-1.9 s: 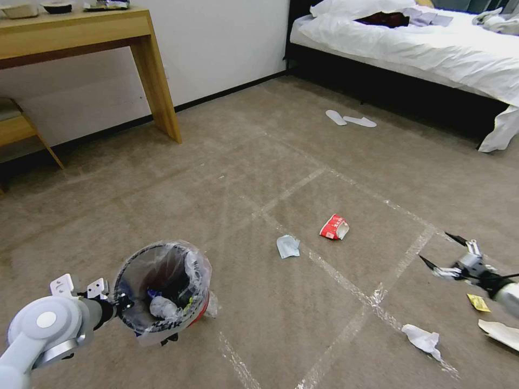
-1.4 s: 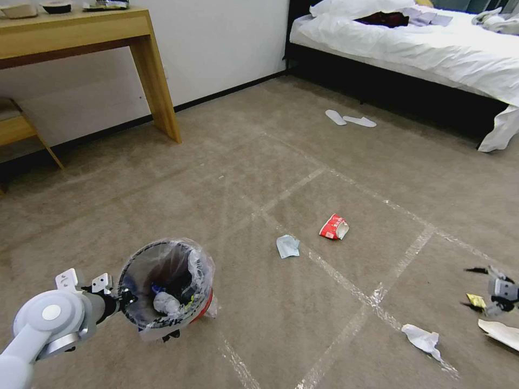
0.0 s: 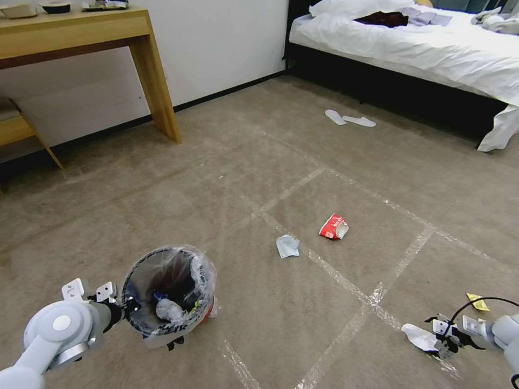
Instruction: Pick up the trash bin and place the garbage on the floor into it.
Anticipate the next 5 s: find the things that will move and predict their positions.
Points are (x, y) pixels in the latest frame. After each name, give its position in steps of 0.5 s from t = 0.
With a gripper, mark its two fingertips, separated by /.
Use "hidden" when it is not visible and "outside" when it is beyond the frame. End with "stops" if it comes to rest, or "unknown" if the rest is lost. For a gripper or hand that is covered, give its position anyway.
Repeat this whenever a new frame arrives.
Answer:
crumpled white tissue: (423, 340) (423, 340) (423, 340) (422, 340) (415, 325) (399, 288) (383, 251) (363, 181) (304, 165) (237, 191) (178, 222)
robot's right gripper: (430, 321)/(428, 350) (431, 323)/(426, 350) (431, 327)/(424, 352) (431, 333)/(420, 353) (425, 333)/(417, 346) (417, 335)/(416, 336) (397, 284)/(397, 284) (374, 160)/(374, 160) (311, 150)/(311, 150) (206, 196)/(206, 197) (165, 220)/(165, 220)

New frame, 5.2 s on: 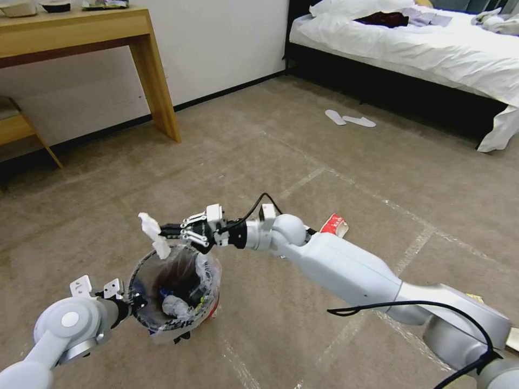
trash bin with plastic liner: (174, 292) (174, 290) (173, 289) (173, 288) (172, 287) (169, 287) (167, 286) (161, 280) (155, 273) (155, 271) (161, 276)
crumpled white tissue: (154, 234) (163, 249) (172, 264) (182, 280) (182, 292) (180, 296) (178, 294) (173, 288) (167, 282) (167, 280) (173, 284)
robot's left gripper: (147, 304)/(147, 304) (146, 303)/(146, 303) (145, 301)/(146, 301) (145, 300)/(145, 300) (144, 300)/(144, 300) (141, 299)/(142, 299) (139, 299)/(139, 299) (136, 299)/(136, 299) (122, 286)/(122, 286) (127, 286)/(127, 286) (133, 291)/(133, 291)
robot's right gripper: (156, 230)/(156, 230) (161, 241)/(161, 241) (172, 249)/(171, 257) (175, 244)/(173, 273) (177, 239)/(175, 277) (197, 175)/(185, 209) (342, 137)/(309, 149) (415, 185)/(375, 182) (430, 213)/(386, 211) (422, 220)/(379, 218) (421, 222)/(378, 219)

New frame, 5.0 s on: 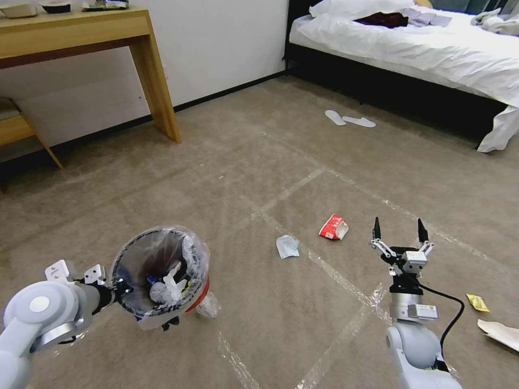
light blue face mask: (288, 246) (288, 251) (290, 268) (292, 285) (294, 301) (299, 341) stops
crushed red paper cup: (334, 228) (335, 233) (339, 247) (343, 261) (347, 275) (358, 308) stops
robot's right gripper: (421, 222)/(378, 219) (420, 221)/(378, 219) (418, 220)/(376, 218) (418, 220)/(376, 217) (416, 219)/(375, 217) (417, 219)/(376, 216) (418, 214)/(376, 214) (375, 230)/(354, 255) (345, 285)/(348, 319) (309, 299)/(319, 331) (308, 312)/(318, 343)

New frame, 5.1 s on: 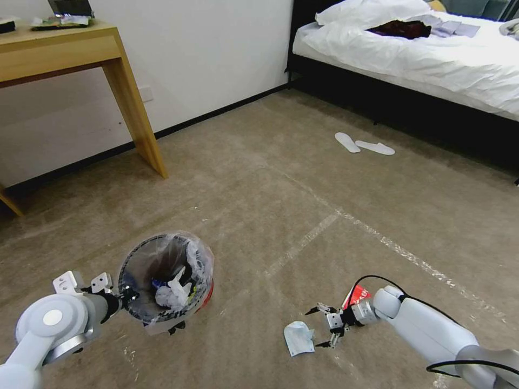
trash bin with plastic liner: (166, 281) (166, 280) (168, 279) (169, 279) (170, 276) (168, 276) (173, 277) (175, 276) stops
crumpled white tissue: (178, 289) (178, 288) (181, 286) (181, 286) (182, 284) (181, 283) (185, 284) (187, 284) stops
light blue face mask: (299, 339) (299, 339) (303, 337) (303, 336) (307, 332) (304, 314) (323, 209) (315, 146) (242, 176) (204, 212) (201, 236)
robot's left gripper: (139, 296)/(139, 296) (138, 294)/(138, 294) (140, 292)/(140, 292) (140, 292)/(140, 292) (141, 289)/(142, 289) (140, 288)/(140, 288) (145, 286)/(146, 286) stops
robot's right gripper: (308, 314)/(317, 345) (290, 315)/(297, 345) (294, 307)/(300, 335) (294, 308)/(300, 336) (304, 315)/(307, 330) (303, 302)/(303, 302) (329, 193)/(329, 193) (331, 107)/(331, 108) (238, 148)/(238, 148) (201, 209)/(201, 209) (202, 231)/(202, 231)

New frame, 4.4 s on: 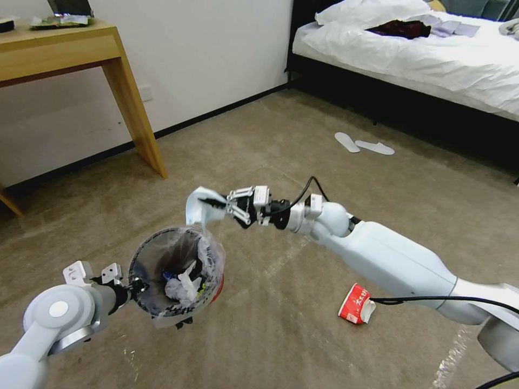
trash bin with plastic liner: (177, 276) (177, 276) (177, 276) (177, 276) (177, 277) (176, 278) (176, 278) (176, 279) (178, 280) (182, 284) (184, 286)
crumpled white tissue: (189, 283) (189, 283) (190, 284) (189, 284) (189, 285) (188, 286) (188, 286) (189, 287) (190, 288) (194, 292) (196, 295)
light blue face mask: (205, 207) (202, 231) (193, 249) (178, 255) (174, 265) (178, 277) (180, 285) (180, 286) (181, 287) (185, 290) (187, 293)
robot's left gripper: (148, 287)/(149, 287) (148, 287)/(148, 287) (150, 288)/(150, 288) (149, 289)/(149, 289) (149, 289)/(149, 288) (147, 288)/(148, 288) (146, 290)/(146, 290) (145, 289)/(145, 289) (149, 291)/(150, 291) (153, 296)/(153, 296) (155, 299)/(156, 299)
robot's right gripper: (203, 199)/(203, 200) (203, 229)/(203, 230) (188, 241)/(188, 241) (170, 249)/(170, 250) (177, 236)/(175, 253) (189, 222)/(187, 260) (210, 173)/(199, 212) (341, 139)/(314, 162) (384, 207)/(369, 232) (364, 250)/(367, 278) (371, 269)/(372, 296)

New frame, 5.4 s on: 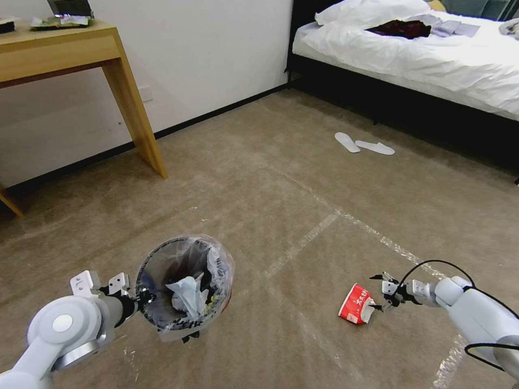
crushed red paper cup: (357, 306) (357, 305) (356, 305) (356, 305) (353, 302) (349, 299) (349, 284) (352, 233) (349, 158) (303, 147) (231, 183)
robot's right gripper: (373, 278)/(371, 305) (373, 286)/(366, 311) (376, 290)/(369, 314) (373, 291)/(366, 314) (366, 293)/(360, 309) (363, 296)/(361, 299) (361, 282)/(361, 282) (362, 233)/(362, 233) (369, 141)/(369, 141) (321, 96)/(321, 97) (220, 153)/(220, 153)

